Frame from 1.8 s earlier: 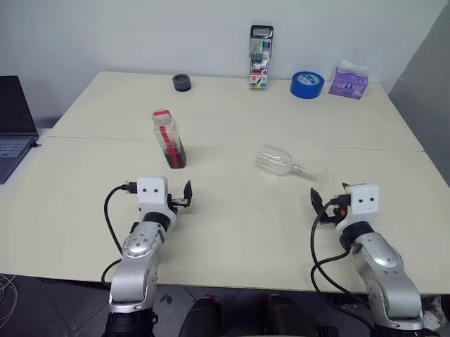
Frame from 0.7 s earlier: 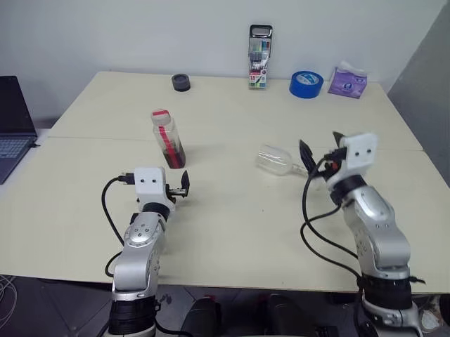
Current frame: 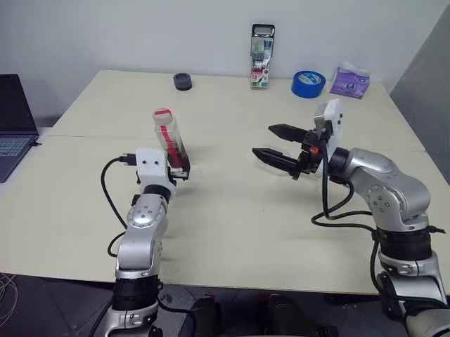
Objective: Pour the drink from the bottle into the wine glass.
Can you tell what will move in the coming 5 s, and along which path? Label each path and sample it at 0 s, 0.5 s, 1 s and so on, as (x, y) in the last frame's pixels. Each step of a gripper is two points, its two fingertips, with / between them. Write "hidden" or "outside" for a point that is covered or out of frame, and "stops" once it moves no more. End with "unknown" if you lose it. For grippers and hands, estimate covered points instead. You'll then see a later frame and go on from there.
clear bottle with red stripe: (169, 141) (169, 141) (169, 141) (170, 141) (170, 140) (200, 152) (239, 167) (243, 171) stops
bottle cap with red stripe: (162, 116) (162, 116) (162, 116) (162, 116) (164, 115) (197, 126) (240, 140) (244, 145) stops
left gripper: (150, 156)/(186, 154) (146, 138)/(183, 136) (147, 130)/(183, 129) (148, 128)/(181, 127) (154, 126)/(178, 124) (189, 134)/(210, 142) (233, 144)/(252, 163) (237, 149)/(257, 166) stops
right gripper: (252, 150)/(268, 128) (247, 150)/(264, 126) (247, 148)/(266, 125) (249, 146)/(268, 125) (250, 145)/(269, 124) (242, 145)/(261, 123) (232, 146)/(252, 123) (231, 143)/(244, 127) (240, 139)/(243, 135) (236, 150)/(244, 135) (232, 150)/(243, 131)

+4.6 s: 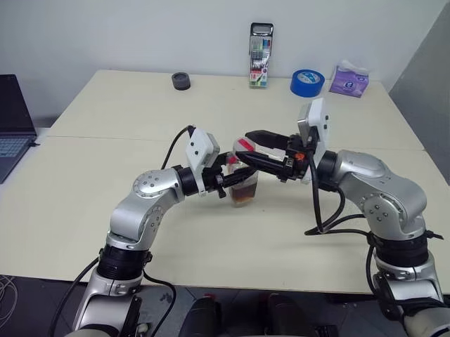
clear bottle with red stripe: (243, 176) (243, 174) (244, 174) (244, 174) (239, 190) (237, 186) (238, 174) (239, 172) (240, 174) (242, 180) (244, 185)
bottle cap with red stripe: (244, 148) (244, 147) (244, 146) (246, 147) (241, 165) (237, 162) (239, 150) (240, 148) (240, 149) (242, 155) (243, 161)
left gripper: (238, 152)/(258, 168) (238, 151)/(258, 168) (238, 150)/(259, 166) (239, 151)/(260, 167) (238, 169)/(255, 189) (237, 165)/(252, 186) (237, 152)/(253, 174) (238, 151)/(254, 172) (239, 153)/(255, 174) (242, 159)/(258, 181) (245, 165)/(260, 188)
right gripper: (235, 153)/(245, 134) (231, 150)/(243, 131) (232, 147)/(243, 130) (234, 147)/(243, 132) (250, 164)/(253, 148) (257, 172)/(260, 149) (242, 164)/(254, 137) (232, 156)/(245, 134) (237, 159)/(246, 138) (251, 171)/(259, 145) (266, 184)/(271, 152)

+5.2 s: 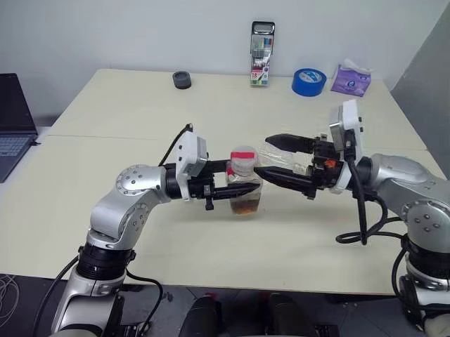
clear bottle with red stripe: (245, 183) (246, 181) (245, 179) (246, 178) (247, 177) (247, 177) (248, 177) (249, 178) (250, 179) (252, 179) (254, 179)
bottle cap with red stripe: (244, 158) (246, 156) (246, 154) (247, 152) (247, 152) (247, 152) (268, 143) (303, 128) (350, 147) (351, 171) (352, 190)
left gripper: (245, 163)/(261, 185) (247, 160)/(262, 182) (246, 159)/(261, 180) (247, 158)/(262, 180) (247, 157)/(263, 178) (247, 157)/(263, 178) (248, 158)/(263, 179) (249, 159)/(264, 180) (251, 161)/(266, 182) (253, 160)/(268, 181) (255, 160)/(269, 181)
right gripper: (253, 169)/(265, 139) (244, 166)/(258, 136) (231, 165)/(245, 133) (233, 160)/(248, 130) (245, 164)/(259, 133) (230, 164)/(244, 132) (251, 147)/(262, 126) (287, 127)/(301, 114) (338, 140)/(355, 137) (339, 158)/(359, 157) (340, 149)/(371, 146)

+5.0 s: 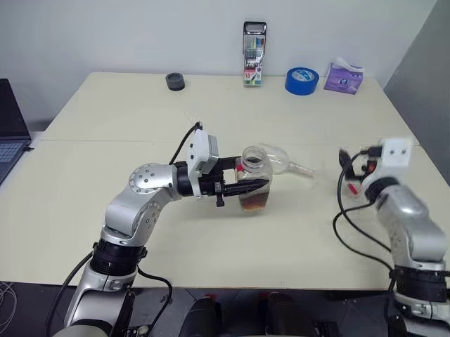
clear bottle with red stripe: (254, 179) (222, 163) (158, 141) (149, 143) stops
clear wine glass: (285, 163) (285, 163) (287, 163) (288, 164) (288, 164) (288, 164) (288, 164) (289, 163) (291, 160) (285, 154) (267, 146)
left gripper: (255, 160)/(269, 181) (217, 143)/(237, 159) (144, 127)/(168, 129) (132, 129)/(159, 131) (130, 132)/(167, 134) (140, 159)/(172, 161) (209, 172)/(231, 195) (223, 178)/(243, 203) (226, 178)/(245, 203) (221, 178)/(242, 203) (207, 186)/(231, 207)
right gripper: (340, 149)/(371, 146) (292, 176)/(304, 148) (260, 171)/(268, 136) (253, 170)/(261, 135) (254, 168)/(263, 134) (258, 178)/(269, 146) (281, 178)/(296, 148) (290, 177)/(298, 156) (296, 166)/(298, 160) (289, 160)/(292, 155) (268, 156)/(272, 152)

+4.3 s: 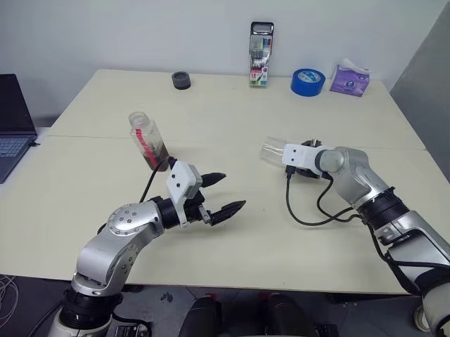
bottle cap with red stripe: hidden hidden hidden (359, 197) (352, 194) (349, 193) (351, 194) (352, 195) hidden hidden hidden
clear wine glass: (292, 157) (274, 150) (256, 142) (248, 138) (250, 141) (240, 141) (236, 142) (232, 143) stops
left gripper: (226, 175)/(246, 201) (212, 183)/(235, 205) (198, 190)/(225, 210) (186, 198)/(214, 214) (177, 193)/(208, 207) (167, 188)/(199, 200) (166, 186)/(197, 198) (164, 184)/(196, 196) (144, 184)/(178, 190) (124, 177)/(159, 179) (118, 165)/(154, 166)
right gripper: (297, 162)/(300, 157) (276, 158)/(280, 153) (255, 154)/(260, 150) (244, 153)/(251, 150) (240, 155)/(249, 152) (229, 155)/(240, 152) (223, 159)/(240, 152) (216, 163)/(240, 152) (247, 175)/(267, 157) (259, 188)/(273, 162) (252, 192)/(264, 162)

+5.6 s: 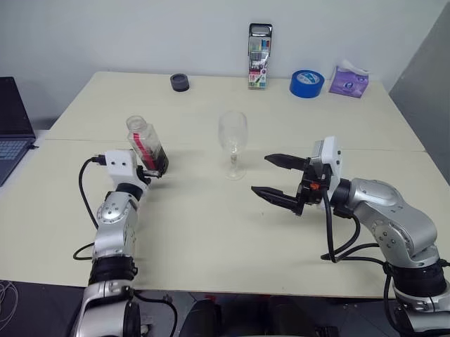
clear bottle with red stripe: (148, 145) (150, 145) (164, 95) (177, 94) (189, 98) (190, 95) (190, 90) (190, 86) (190, 82) stops
left gripper: (131, 150)/(166, 155) (139, 147)/(164, 146) (155, 95)/(178, 103) (172, 82)/(191, 100) (184, 81)/(192, 104) (186, 78)/(188, 103) (190, 73)/(185, 99) (191, 69)/(184, 95) (191, 64)/(183, 90) stops
right gripper: (251, 187)/(264, 157) (250, 189)/(264, 160) (250, 163)/(271, 138) (249, 150)/(273, 126) (247, 147)/(271, 124) stops

